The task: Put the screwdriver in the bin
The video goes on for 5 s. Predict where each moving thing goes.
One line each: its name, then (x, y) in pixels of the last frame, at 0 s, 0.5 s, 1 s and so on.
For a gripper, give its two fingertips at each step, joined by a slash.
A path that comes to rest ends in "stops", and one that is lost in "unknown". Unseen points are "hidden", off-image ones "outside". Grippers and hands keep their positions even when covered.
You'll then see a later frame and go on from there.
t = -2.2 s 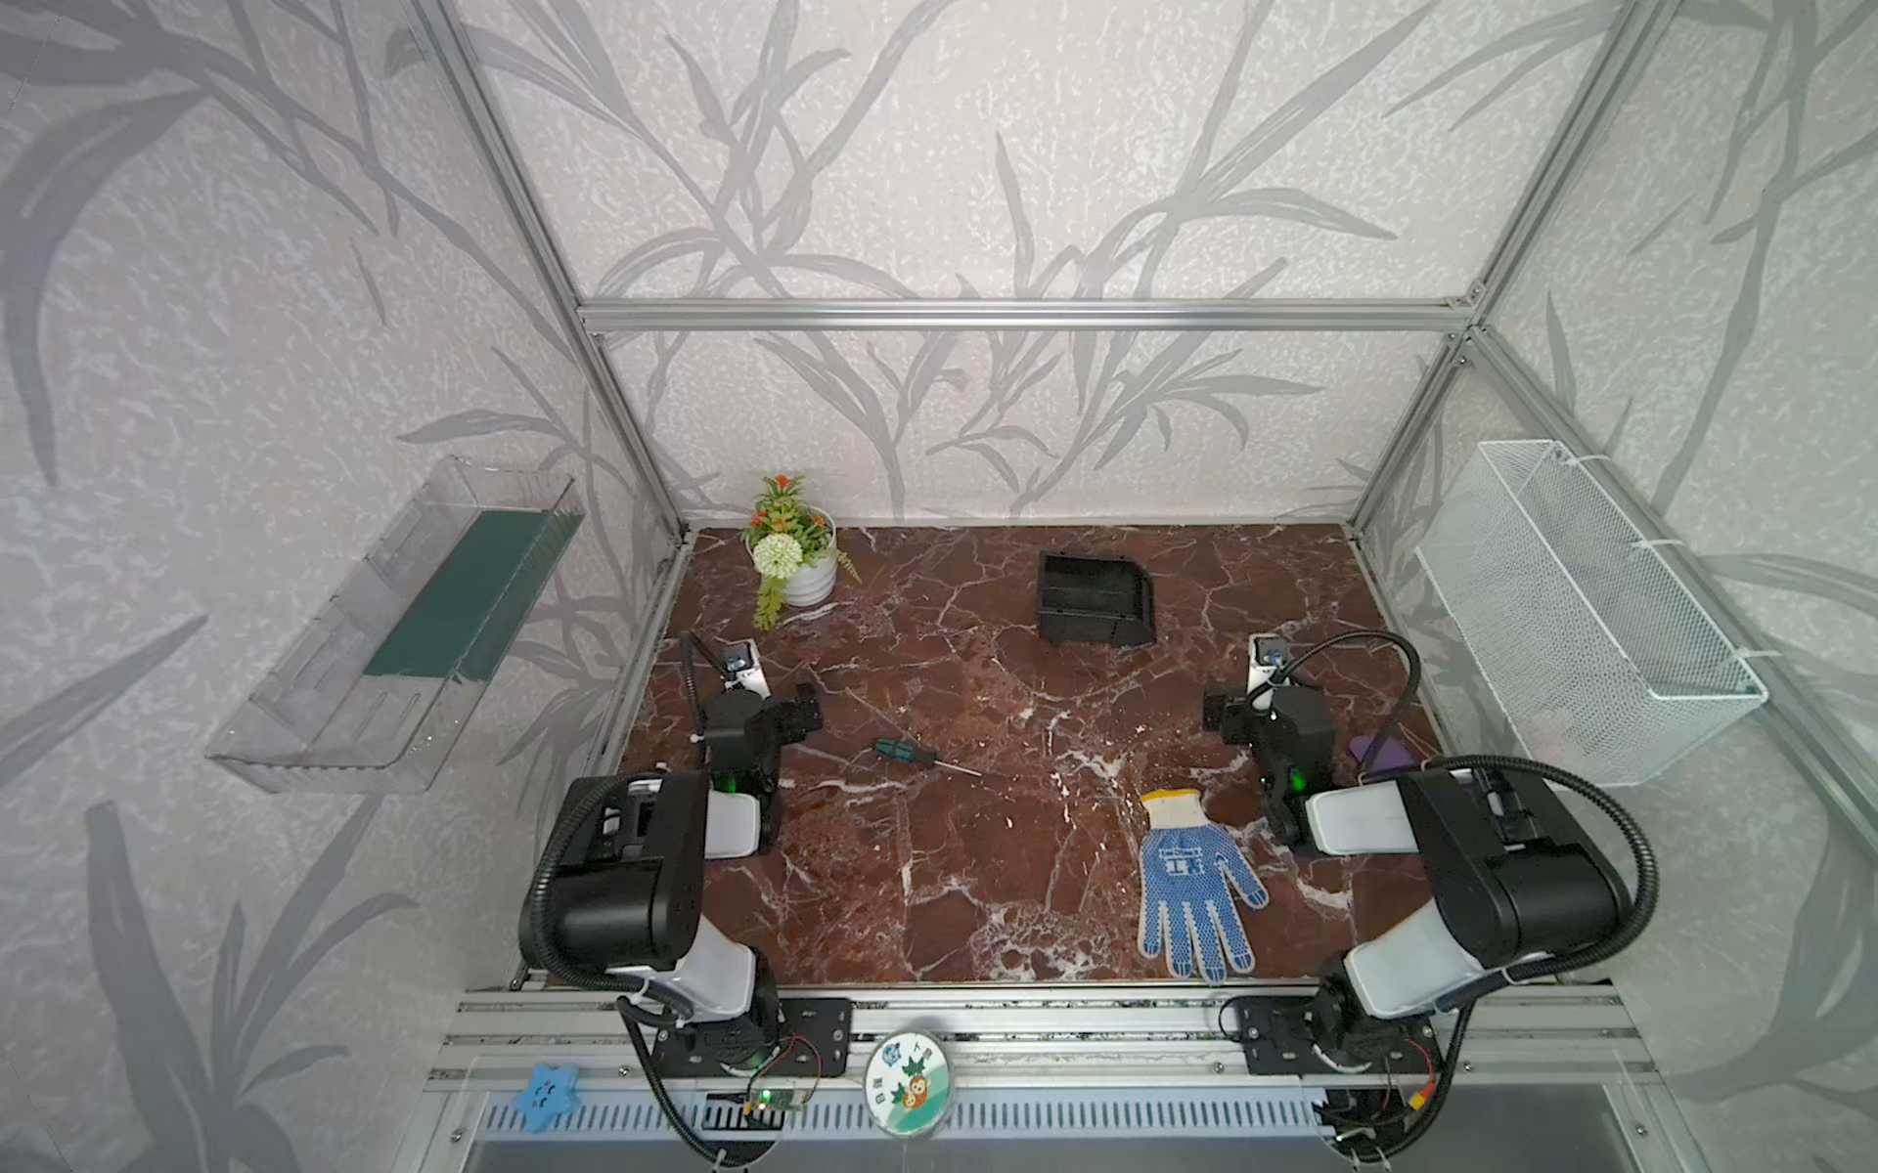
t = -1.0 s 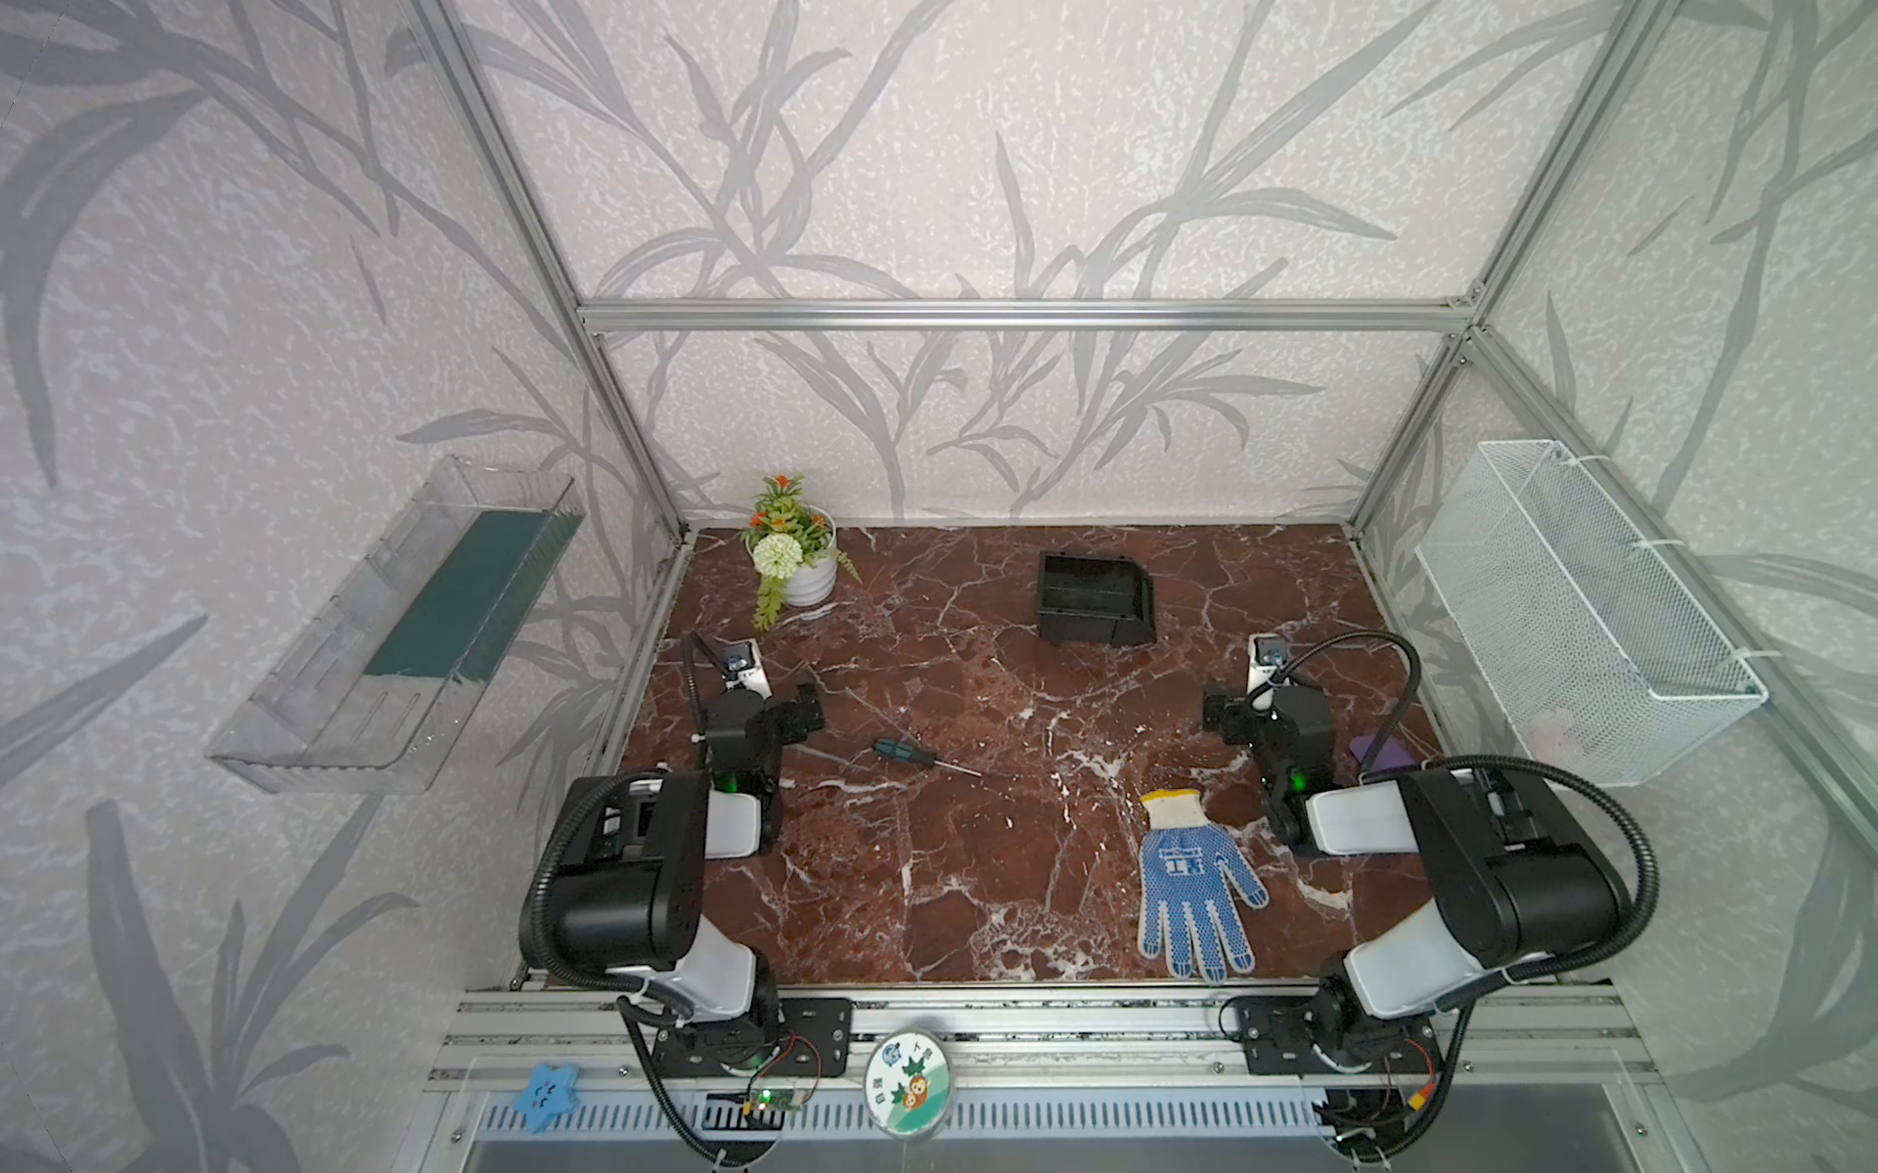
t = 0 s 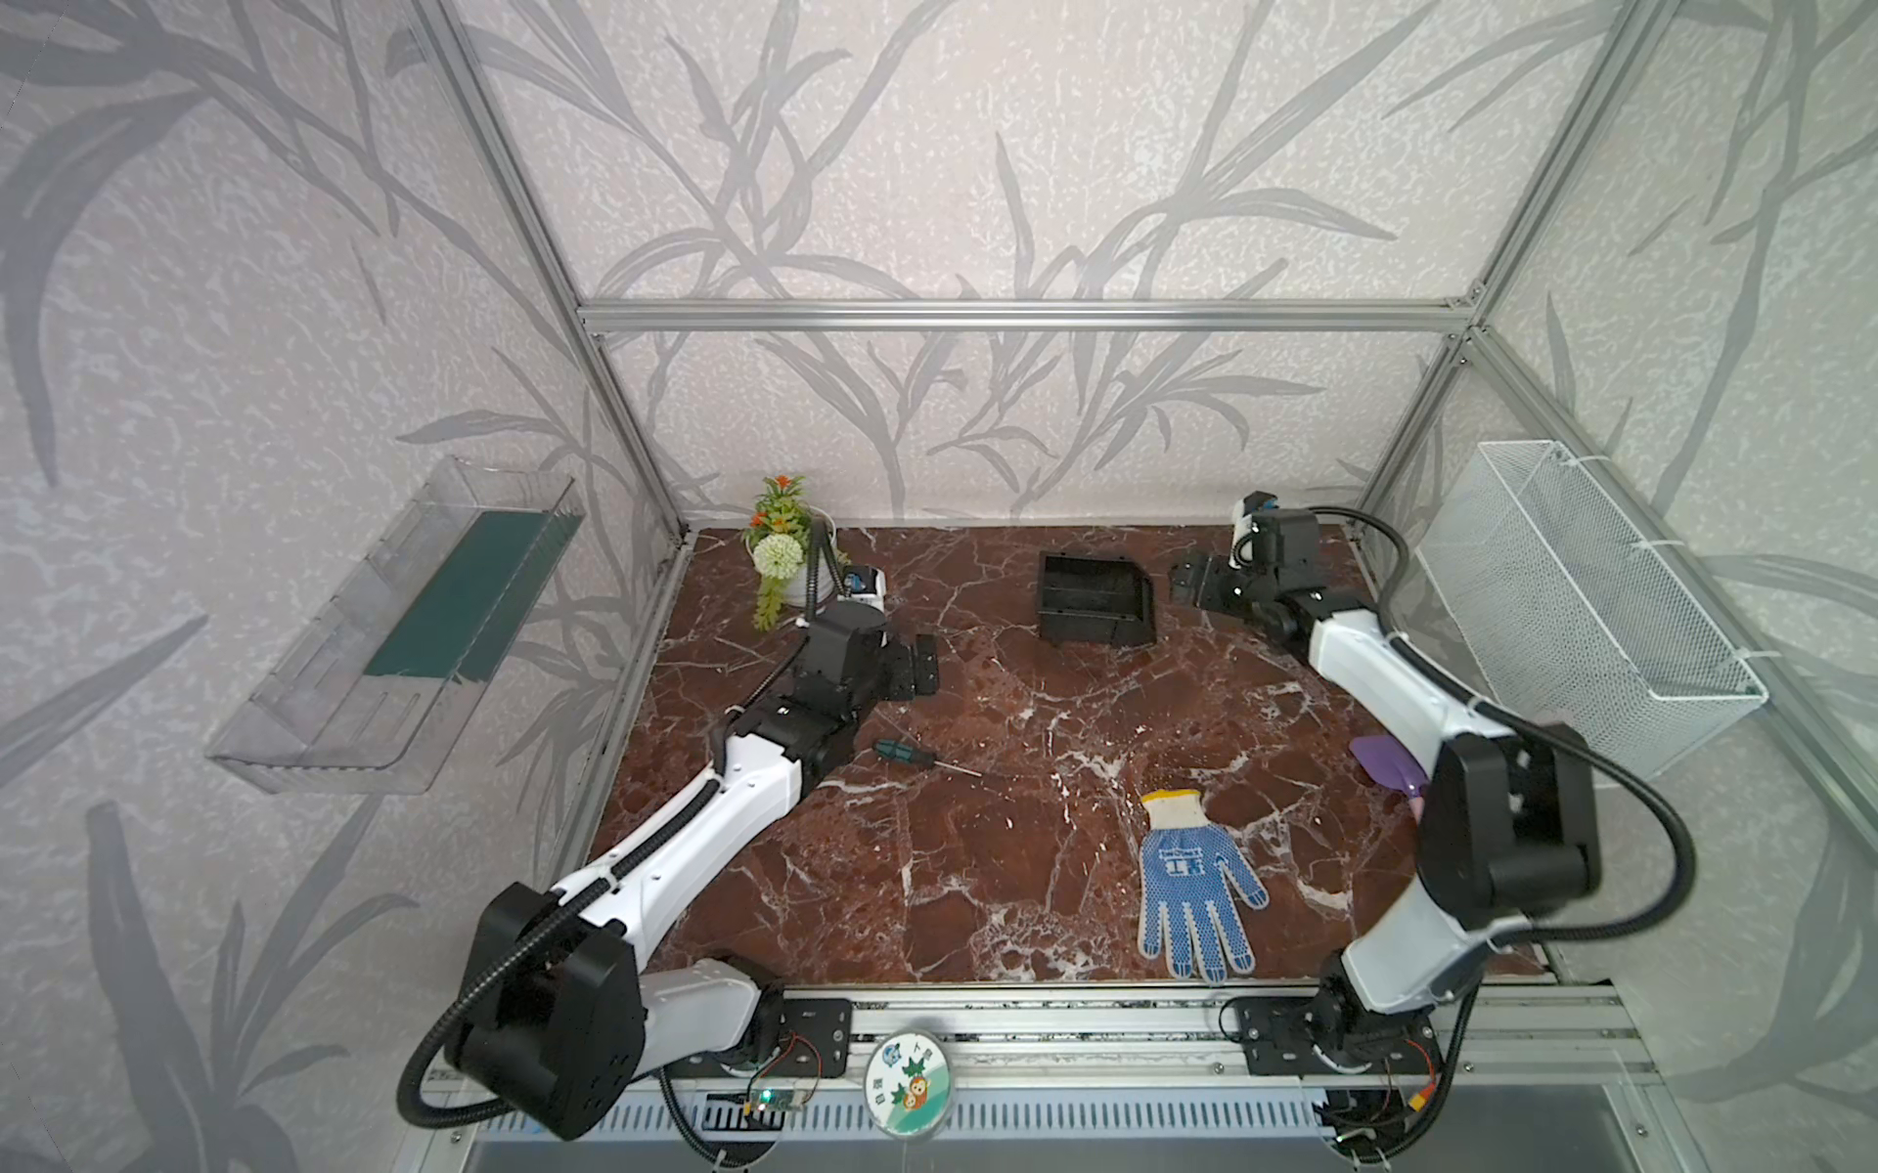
green-handled screwdriver: (921, 757) (921, 757) (921, 757) (921, 757) (921, 757) (921, 757) (928, 731) (957, 687) (1007, 660) stops
black plastic bin: (1094, 601) (1094, 601) (1068, 650) (1021, 669) stops
left gripper: (936, 689)/(933, 639) (959, 721)/(962, 669) (955, 701)/(958, 649) (914, 709)/(900, 663) (857, 683)/(834, 654) (843, 692)/(822, 665) (839, 681)/(813, 655) (842, 646)/(813, 619) (922, 655)/(901, 623) (967, 674)/(946, 639) (958, 678)/(939, 644)
right gripper: (1171, 595)/(1180, 557) (1153, 622)/(1141, 601) (1086, 672)/(1080, 646) (1024, 687)/(1010, 660) (947, 786)/(917, 757) (929, 777)/(918, 752) (940, 752)/(933, 728) (978, 711)/(970, 690) (1021, 675)/(1017, 659) stops

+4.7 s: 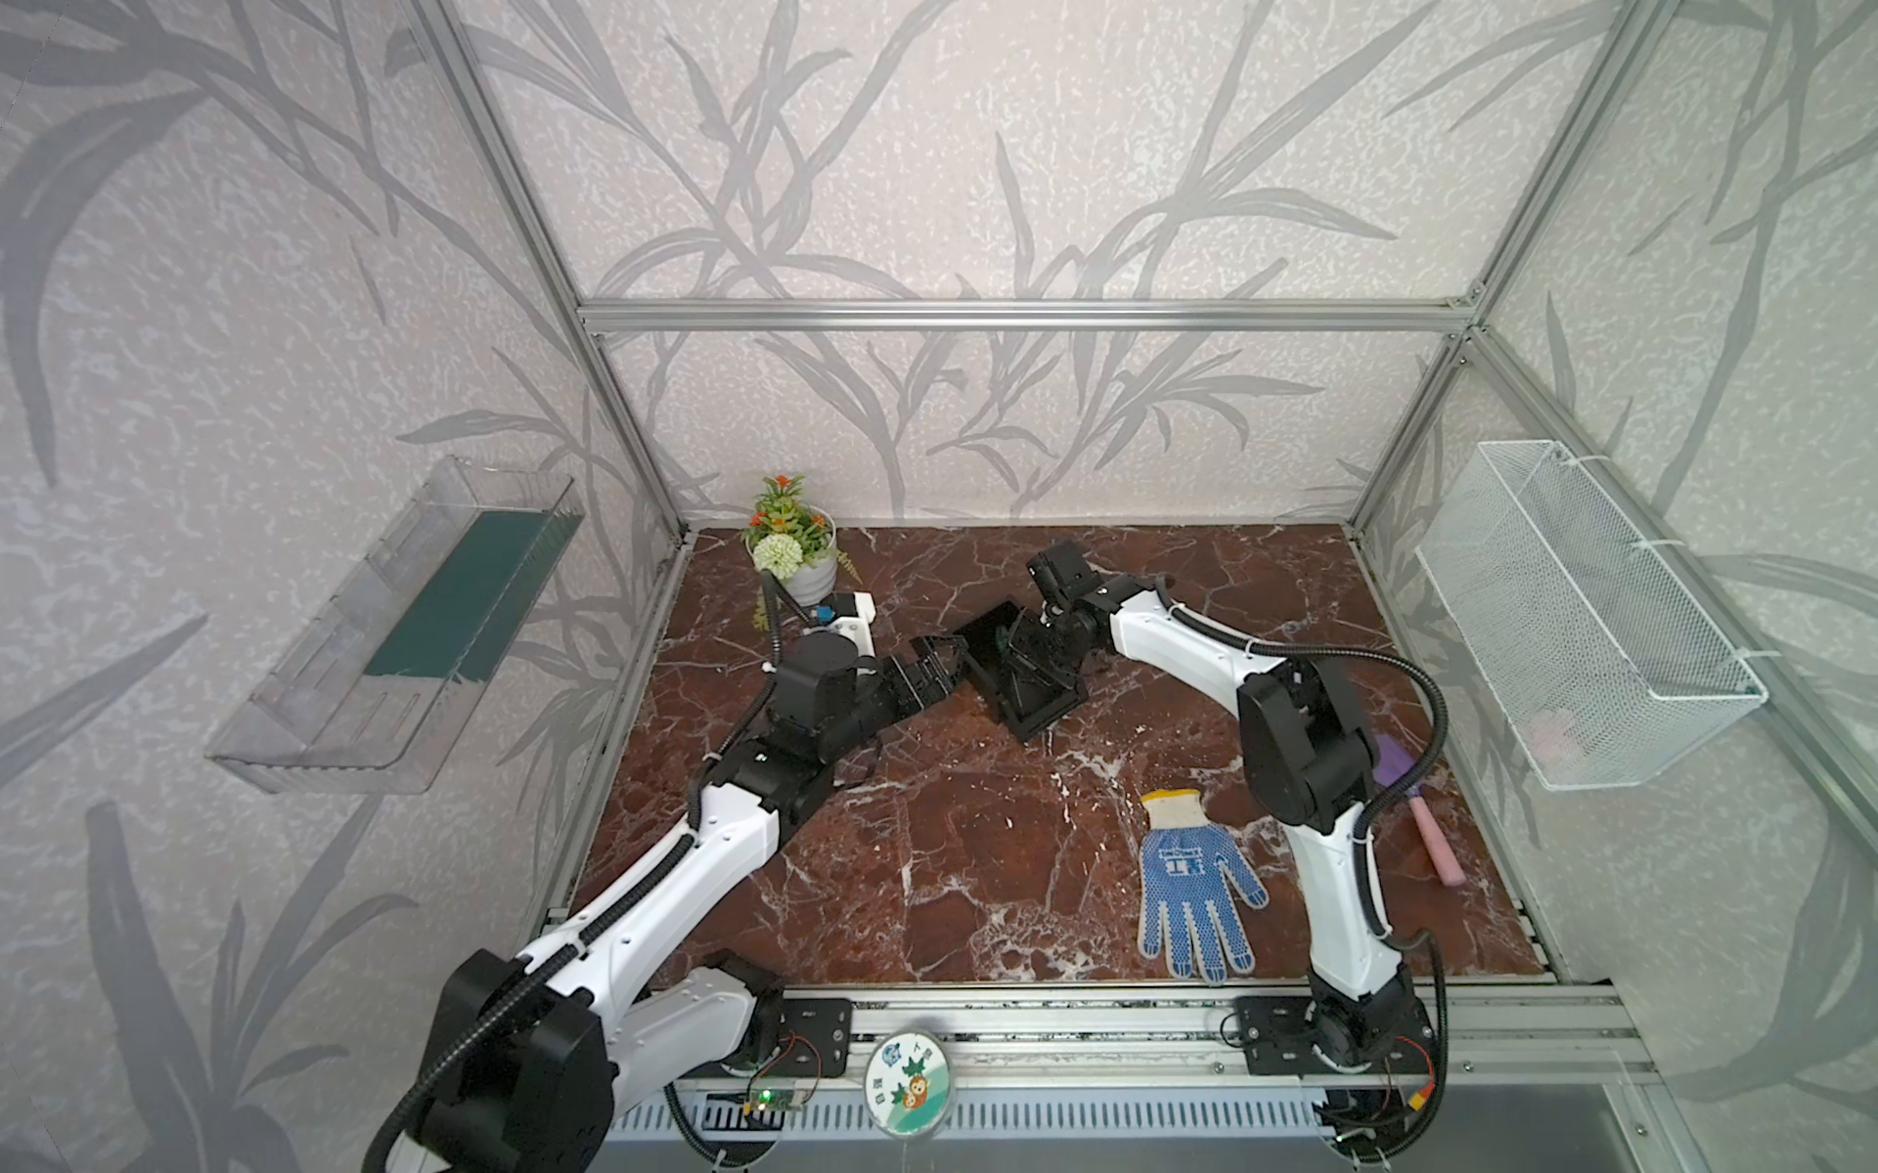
left gripper: (962, 672)/(942, 636) (954, 683)/(936, 651) (919, 683)/(905, 648) (853, 676)/(838, 636) (801, 741)/(795, 706) (799, 728)/(793, 693) (817, 700)/(808, 665) (834, 732)/(828, 694) stops
right gripper: (1021, 666)/(1018, 651) (1012, 663)/(1004, 642) (1059, 660)/(1053, 629) (1152, 667)/(1158, 625) (1205, 750)/(1208, 712) (1192, 734)/(1192, 699) (1203, 711)/(1203, 676) (1198, 733)/(1201, 698) stops

